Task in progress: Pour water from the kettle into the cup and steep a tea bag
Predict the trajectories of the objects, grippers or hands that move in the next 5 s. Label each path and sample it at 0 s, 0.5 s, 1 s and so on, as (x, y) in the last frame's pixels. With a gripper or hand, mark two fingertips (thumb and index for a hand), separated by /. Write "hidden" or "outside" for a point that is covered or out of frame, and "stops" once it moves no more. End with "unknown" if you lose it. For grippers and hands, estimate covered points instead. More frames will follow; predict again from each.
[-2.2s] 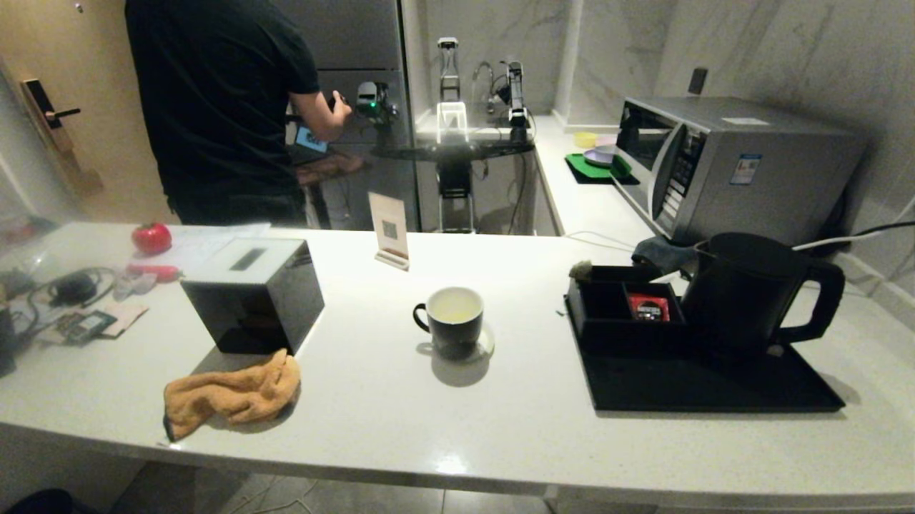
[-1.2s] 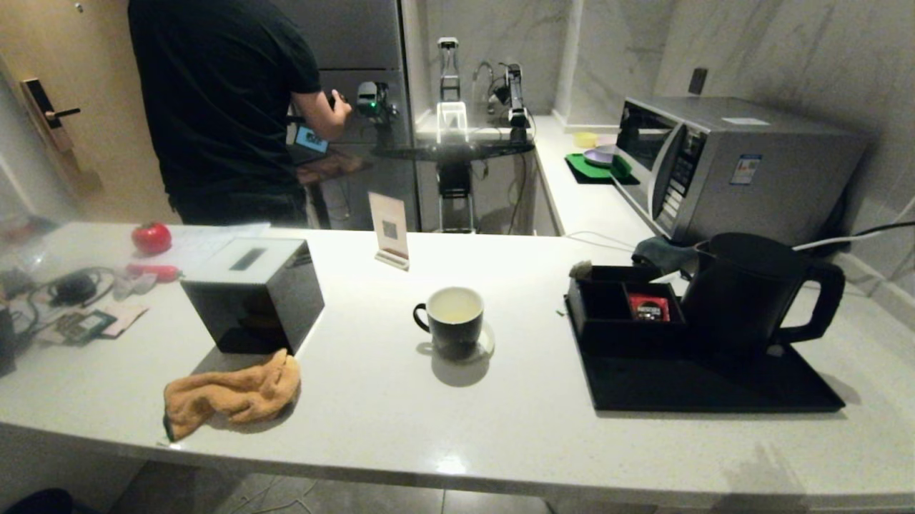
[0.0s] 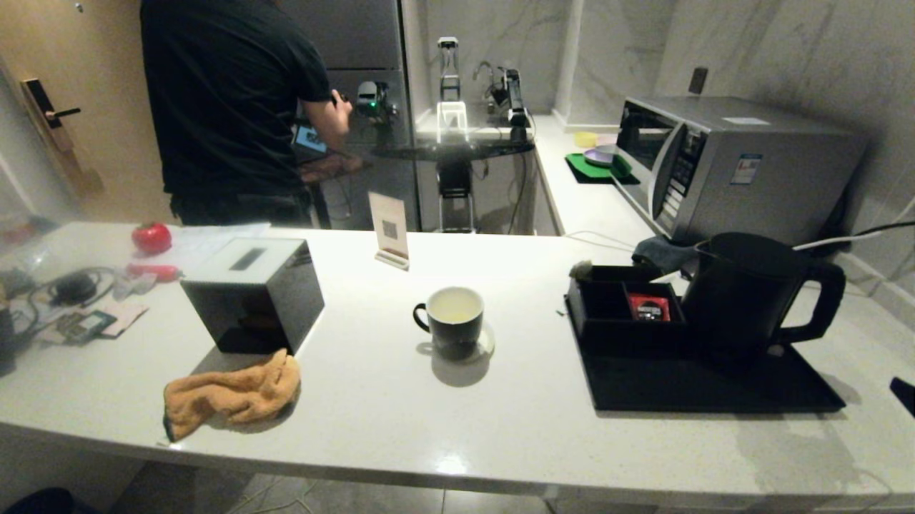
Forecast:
hand on the right: (335, 91)/(346, 100) (326, 93)/(337, 101) (322, 96)/(333, 103) (326, 101)/(336, 108) (331, 106)/(339, 113) (332, 112)/(339, 120) (330, 120)/(338, 129) (329, 125)/(337, 134) stops
robot's right gripper: (888, 381)/outside (843, 335)/outside (815, 322)/(897, 335) (805, 310)/(884, 321) (798, 289)/(873, 300) (788, 282)/(861, 292) (789, 279)/(862, 289) (790, 277)/(863, 287) (812, 278)/(841, 282) (817, 279)/(836, 281) (818, 272)/(837, 274)

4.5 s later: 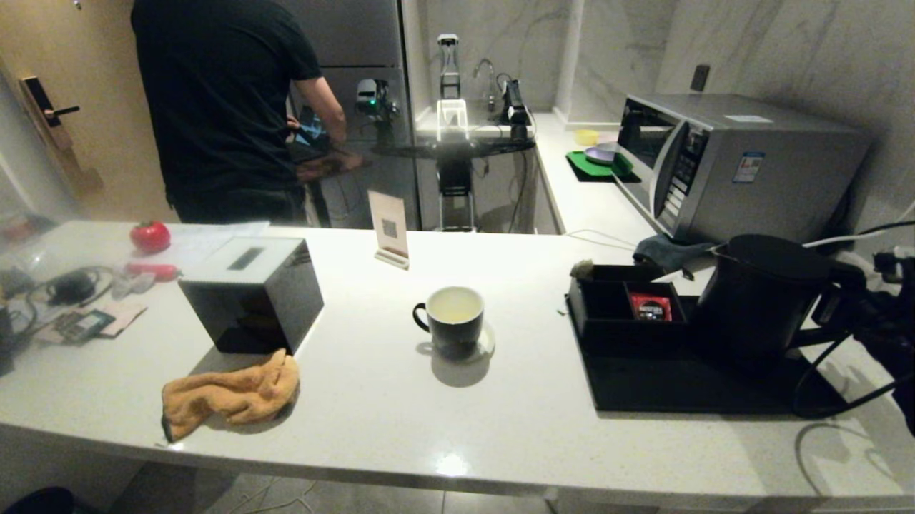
black electric kettle: (766, 300) (769, 296) (772, 293) (774, 289) (776, 284) (780, 275) (785, 264) (763, 258) (732, 253) (701, 261) (670, 273)
hand on the right: (333, 134)/(340, 143) (332, 131)/(340, 139) (332, 128)/(339, 136) (327, 121)/(335, 129) (322, 115)/(330, 121) (321, 108)/(329, 115) (322, 100)/(329, 110) (322, 95)/(328, 106) (322, 91)/(327, 102) (322, 97)/(329, 108) (322, 98)/(329, 109)
robot's right gripper: (816, 278)/(835, 281) (819, 271)/(838, 273) (826, 261)/(846, 263) (832, 254)/(853, 256) (840, 246)/(861, 249) (854, 228)/(875, 230) (861, 220)/(884, 223) (837, 213)/(861, 216) (805, 205)/(829, 207) (776, 204)/(801, 206) (740, 213)/(765, 212)

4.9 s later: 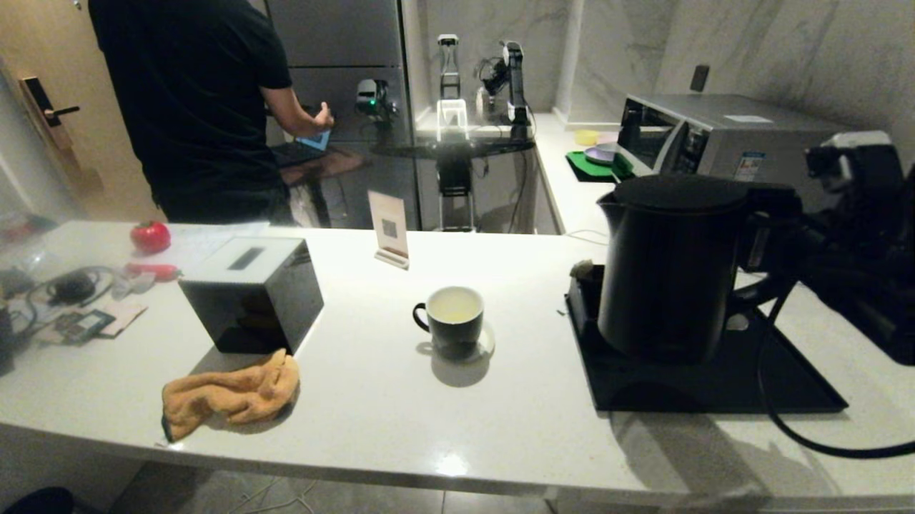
black electric kettle: (679, 268) (646, 285) (615, 293) (601, 298) (578, 303) (564, 301) (556, 303) (546, 306) (539, 307) (533, 308) (529, 311)
hand on the right: (323, 103)/(330, 113) (320, 88)/(327, 99) (312, 94)/(323, 103) (301, 82)/(308, 92) (294, 90)/(302, 101) (297, 103)/(306, 113) (303, 113)/(312, 122) stops
robot's right gripper: (748, 210)/(773, 209) (708, 222)/(732, 219) (672, 231)/(695, 227) (653, 235)/(675, 230) (625, 234)/(645, 228) (610, 234)/(630, 227) (603, 235)/(622, 227) (586, 235)/(605, 227) (577, 242)/(595, 233) (568, 239)/(585, 230) (564, 244)/(580, 235)

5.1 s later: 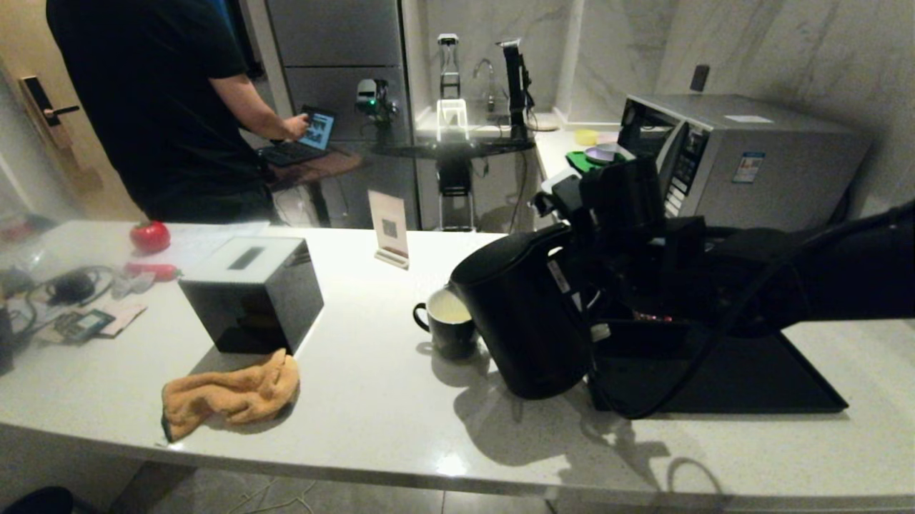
black electric kettle: (529, 311) (534, 312) (538, 310) (539, 304) (532, 298) (530, 299) (541, 293) (543, 287) stops
hand on the right: (302, 114)/(309, 123) (299, 98)/(304, 109) (301, 88)/(306, 99) (309, 91)/(314, 100) (320, 101)/(323, 110) (327, 106)/(330, 116) (327, 105)/(330, 116) (328, 110)/(330, 121) stops
robot's right gripper: (564, 245)/(581, 235) (566, 242)/(583, 231) (568, 238)/(584, 227) (566, 237)/(581, 225) (557, 232)/(572, 220) (557, 234)/(572, 223) (567, 229)/(581, 217) (565, 222)/(578, 209) (562, 217)/(574, 204) stops

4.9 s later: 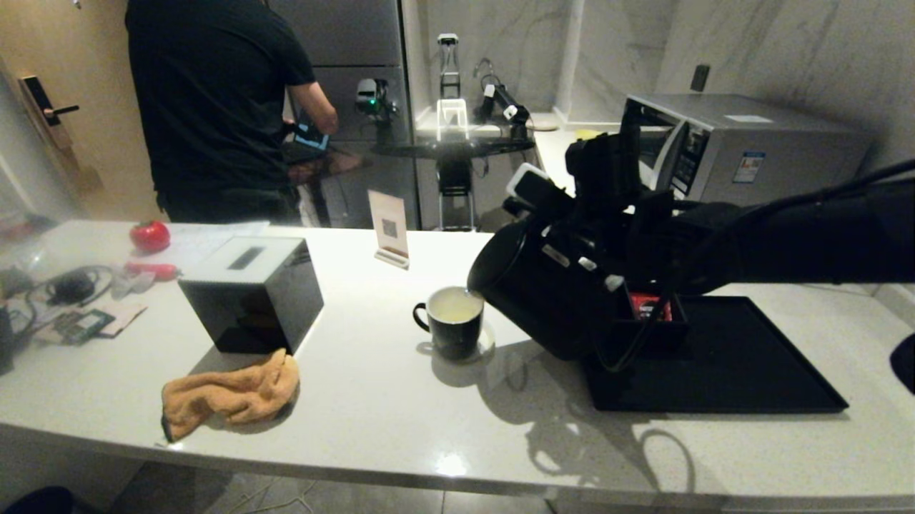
robot's right gripper: (560, 215)/(571, 201) (559, 212)/(569, 198) (557, 211)/(567, 196) (555, 211)/(564, 196) (551, 212)/(560, 197) stops

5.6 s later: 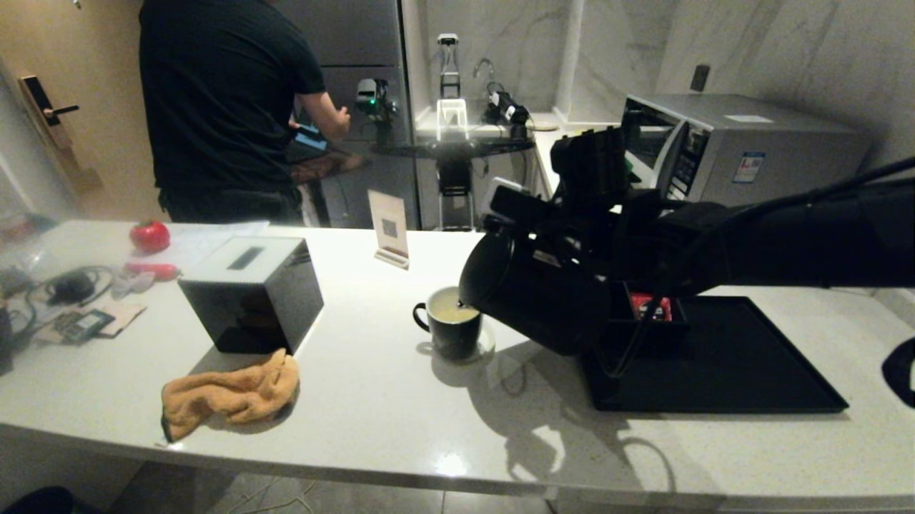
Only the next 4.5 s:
black electric kettle: (540, 284) (538, 280) (535, 275) (535, 269) (551, 257) (587, 236) (640, 210) (693, 207) (755, 204) (773, 227)
hand on the right: (345, 107)/(349, 117) (345, 110)/(350, 119) (344, 108)/(349, 117) (342, 102)/(347, 112) (338, 99)/(346, 107) (338, 101)/(345, 110) (340, 107)/(345, 116) (336, 113)/(341, 122) (333, 120)/(339, 130) (335, 123)/(339, 133)
robot's right gripper: (545, 213)/(552, 198) (544, 210)/(552, 195) (546, 207)/(556, 192) (554, 201)/(565, 187) (581, 187)/(594, 174) (629, 165)/(647, 156) (698, 148)/(719, 141) (763, 153)/(786, 149) (828, 160)/(853, 158) (865, 185)/(891, 186)

